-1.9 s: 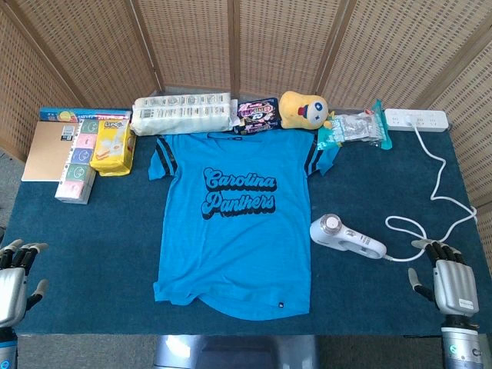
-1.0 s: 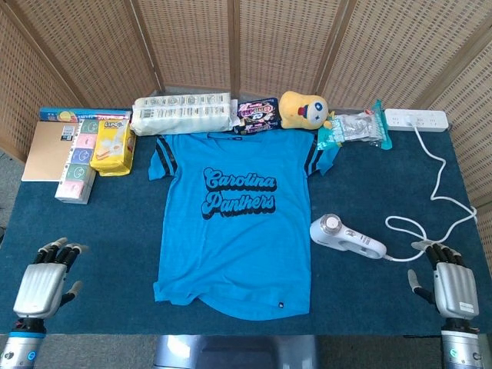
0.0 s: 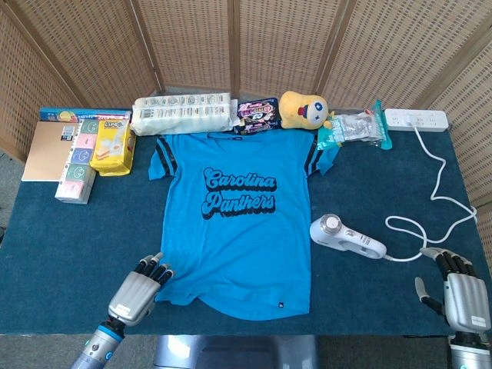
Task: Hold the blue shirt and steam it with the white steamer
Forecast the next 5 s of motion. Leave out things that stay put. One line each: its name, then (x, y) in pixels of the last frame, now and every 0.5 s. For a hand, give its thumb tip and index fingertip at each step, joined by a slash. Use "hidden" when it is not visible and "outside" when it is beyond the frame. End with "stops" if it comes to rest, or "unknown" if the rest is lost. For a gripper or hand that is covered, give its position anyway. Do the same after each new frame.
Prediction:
left robot hand: (153, 304)/(174, 273) (169, 299)/(188, 269) (182, 290)/(199, 262) (190, 279)/(202, 260) (190, 278)/(198, 267) stops
right robot hand: (417, 278)/(421, 250) (423, 280)/(427, 251) (427, 280)/(432, 251) (427, 278)/(432, 249) (411, 272)/(415, 241) (382, 262)/(386, 225) (360, 257)/(364, 213) (350, 254)/(353, 210) (350, 247)/(352, 204) (356, 245)/(357, 202) (357, 241)/(355, 209)

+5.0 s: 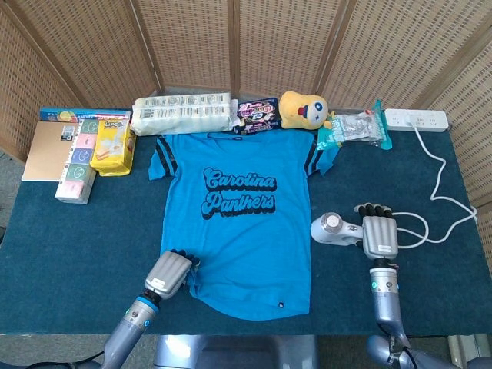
white handheld steamer: (347, 231) (347, 228) (346, 227) (344, 225) (342, 218) (331, 217) (308, 227) (286, 236) (267, 242) (267, 236) (276, 222)
right robot hand: (357, 241)/(355, 209) (357, 234)/(354, 215) (355, 232)/(351, 215) (351, 230)/(347, 213) (353, 224)/(351, 207) (344, 223)/(343, 207) (320, 232)/(318, 216) (299, 239)/(296, 222) (280, 244)/(276, 226) (280, 238)/(276, 221) (289, 224)/(286, 207)

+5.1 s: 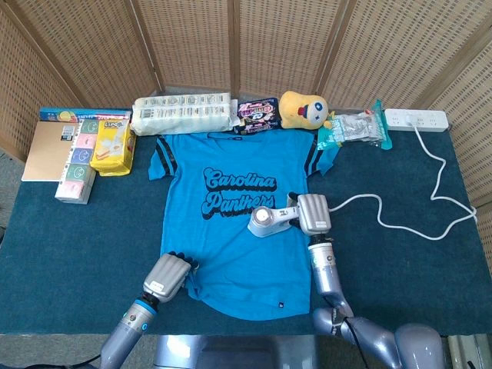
white handheld steamer: (278, 219) (288, 206) (297, 197) (282, 204) (269, 220) (259, 243) (264, 245) (281, 233) (287, 223) (273, 230) (263, 243)
right robot hand: (291, 221)/(288, 204) (300, 209)/(298, 192) (308, 201)/(307, 185) (293, 209)/(291, 192) (281, 223)/(277, 206) (272, 244)/(265, 226) (278, 245)/(271, 228) (294, 233)/(289, 216) (300, 225)/(295, 208) (286, 232)/(280, 216) (275, 244)/(267, 227)

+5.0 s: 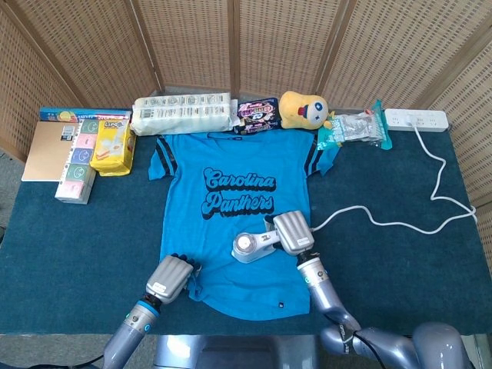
white handheld steamer: (262, 244) (277, 237) (292, 223) (289, 214) (272, 225) (258, 248) (264, 259) (274, 250) (280, 235) (290, 216) (299, 203)
right robot hand: (274, 244)/(267, 228) (290, 239)/(284, 222) (305, 226)/(300, 209) (301, 217)/(297, 201) (284, 227)/(278, 210) (271, 248)/(263, 231) (277, 259)/(269, 241) (287, 249)/(279, 232) (293, 234)/(287, 217) (303, 217)/(300, 200) (311, 204)/(309, 187)

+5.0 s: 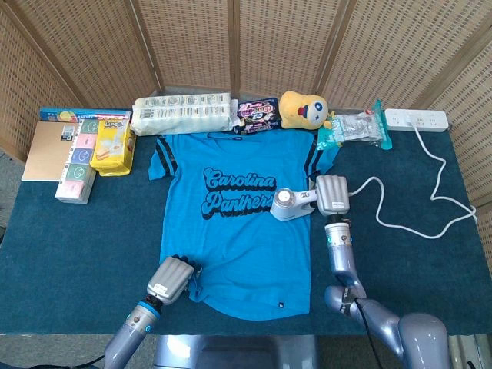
white handheld steamer: (300, 202) (290, 209) (279, 225) (270, 247) (287, 244) (306, 227) (325, 205) (343, 192) (356, 189) stops
right robot hand: (311, 204)/(310, 187) (302, 211)/(299, 194) (291, 227)/(286, 210) (283, 248)/(277, 231) (302, 245)/(296, 228) (320, 229)/(316, 211) (337, 209)/(336, 192) (354, 197)/(355, 179) (365, 194)/(369, 176) (363, 198)/(373, 156) (362, 200)/(377, 153)

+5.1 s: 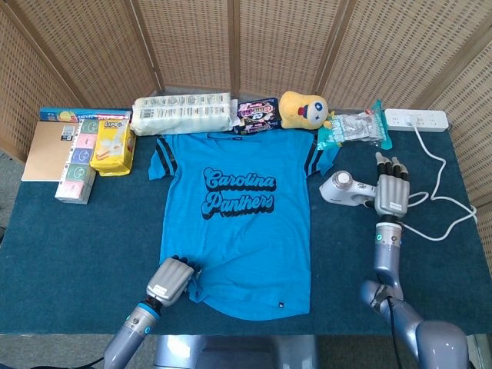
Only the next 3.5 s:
left robot hand: (190, 283)/(198, 274) (189, 284)/(198, 274) (183, 294)/(193, 283) (169, 310)/(189, 281) (166, 306)/(193, 258) (144, 293)/(163, 242) (90, 286)/(95, 231) (61, 288)/(61, 241)
right robot hand: (361, 201)/(377, 153) (357, 204)/(374, 160) (370, 213)/(388, 166) (378, 215)/(398, 167) (379, 214)/(400, 166) (388, 219)/(410, 172) (403, 237)/(418, 196) (407, 256)/(416, 227)

